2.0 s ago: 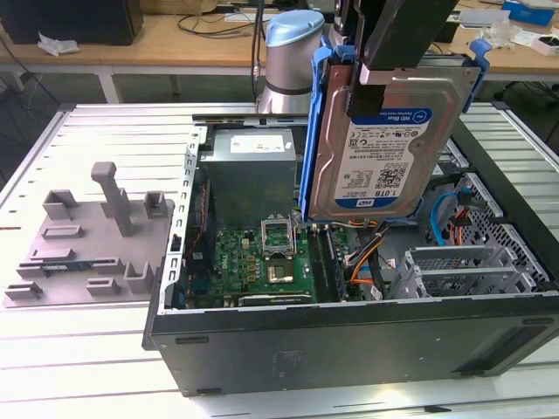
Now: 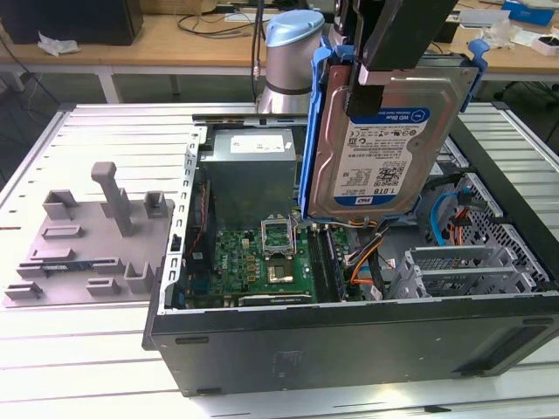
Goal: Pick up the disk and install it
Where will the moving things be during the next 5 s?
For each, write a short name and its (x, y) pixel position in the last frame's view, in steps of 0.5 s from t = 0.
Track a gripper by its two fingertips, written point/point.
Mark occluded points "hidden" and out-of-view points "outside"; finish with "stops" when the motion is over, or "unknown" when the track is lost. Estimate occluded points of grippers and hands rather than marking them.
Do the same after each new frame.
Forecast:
hard disk in blue caddy: (381, 136) (382, 136) (385, 136) (394, 136) (403, 136) (417, 137) (434, 138) (452, 139) (473, 141) (496, 143) (517, 145)
gripper: (350, 96)/(359, 115) (350, 96)/(359, 115) (353, 96)/(363, 115) (362, 96)/(372, 115) (373, 96)/(383, 116) (388, 96)/(400, 116) (409, 97)/(422, 117) (424, 98)/(438, 118) (447, 100)/(464, 120) (471, 101)/(489, 121) (500, 103)/(520, 124)

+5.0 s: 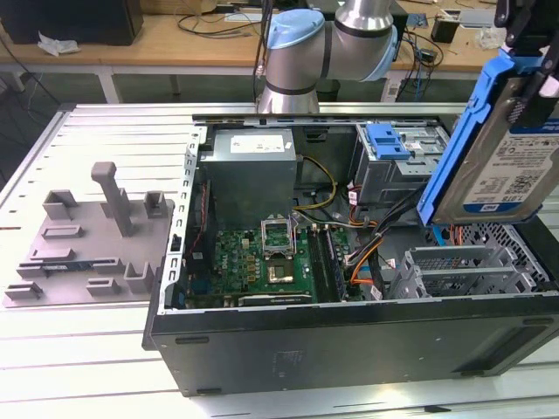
gripper: (500, 103)/(520, 124) (507, 106)/(527, 127) (510, 106)/(530, 127) (512, 107)/(532, 127) (512, 107)/(532, 127) (511, 106)/(531, 126) stops

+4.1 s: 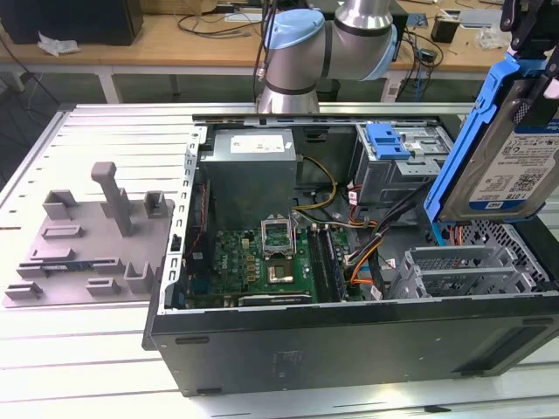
hard disk in blue caddy: (521, 145) (523, 146) (525, 147) (526, 148) (527, 149) (527, 151) (525, 154) (522, 156) (520, 158) (518, 160) (517, 162)
gripper: (505, 104)/(525, 124) (506, 104)/(525, 124) (508, 105)/(528, 125) (512, 107)/(531, 126) (511, 109)/(531, 129) (510, 111)/(530, 130) (509, 113)/(528, 133) (506, 116)/(525, 136) (504, 118)/(523, 138) (502, 121)/(520, 141) (501, 123)/(519, 143)

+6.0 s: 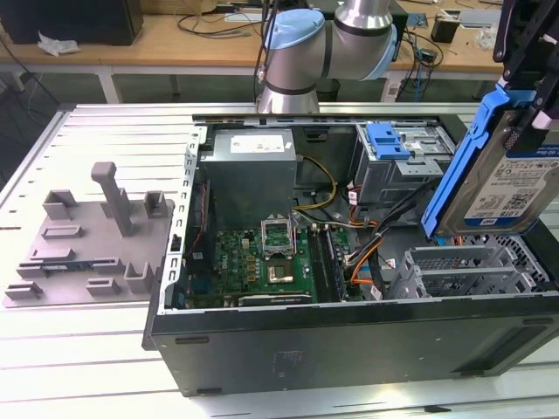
hard disk in blue caddy: (514, 168) (512, 171) (511, 173) (510, 175) (509, 177) (508, 179) (507, 181) (506, 182) (505, 184) (504, 186) (502, 188)
gripper: (499, 129)/(516, 149) (497, 132)/(514, 152) (496, 135)/(513, 155) (494, 138)/(511, 158) (493, 140)/(510, 160) (492, 142)/(508, 163) (490, 145)/(507, 165) (489, 147)/(505, 167) (488, 148)/(504, 168) (488, 150)/(503, 170) (487, 152)/(503, 173)

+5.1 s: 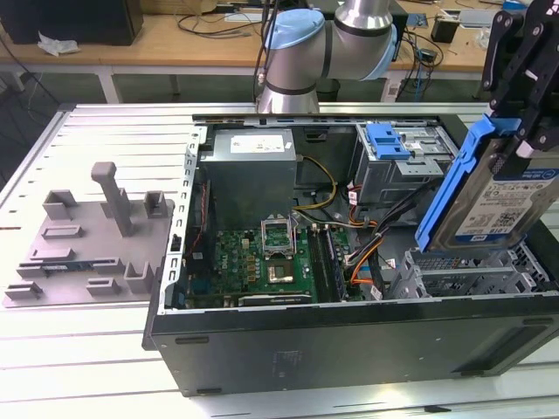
hard disk in blue caddy: (502, 189) (502, 190) (501, 192) (499, 195) (498, 197) (497, 199) (496, 202) (495, 204) (493, 207) (492, 210) (490, 214)
gripper: (487, 153)/(503, 173) (486, 155)/(502, 175) (486, 157)/(501, 177) (485, 159)/(500, 179) (483, 162)/(499, 183) (483, 165)/(498, 186) (483, 168)/(498, 189) (483, 170)/(498, 191) (481, 173)/(496, 194) (479, 176)/(494, 197) (477, 181)/(491, 202)

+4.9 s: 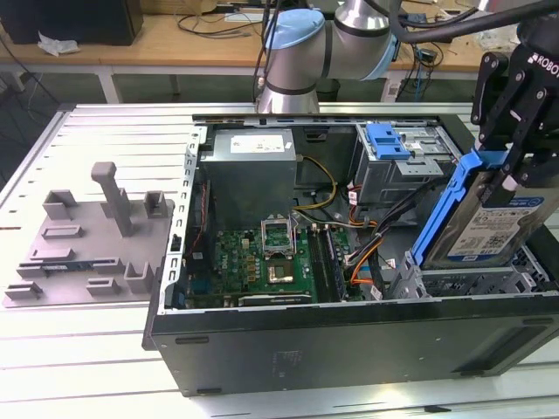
hard disk in blue caddy: (490, 213) (488, 216) (486, 219) (485, 223) (483, 226) (481, 230) (479, 233) (476, 237) (470, 247) (463, 259) (456, 270)
gripper: (477, 180)/(491, 201) (475, 184)/(489, 205) (472, 188)/(486, 209) (471, 191)/(484, 212) (469, 194)/(482, 215) (466, 198)/(479, 219) (464, 202)/(477, 222) (462, 206)/(474, 226) (460, 209)/(472, 229) (458, 212)/(470, 233) (457, 213)/(469, 234)

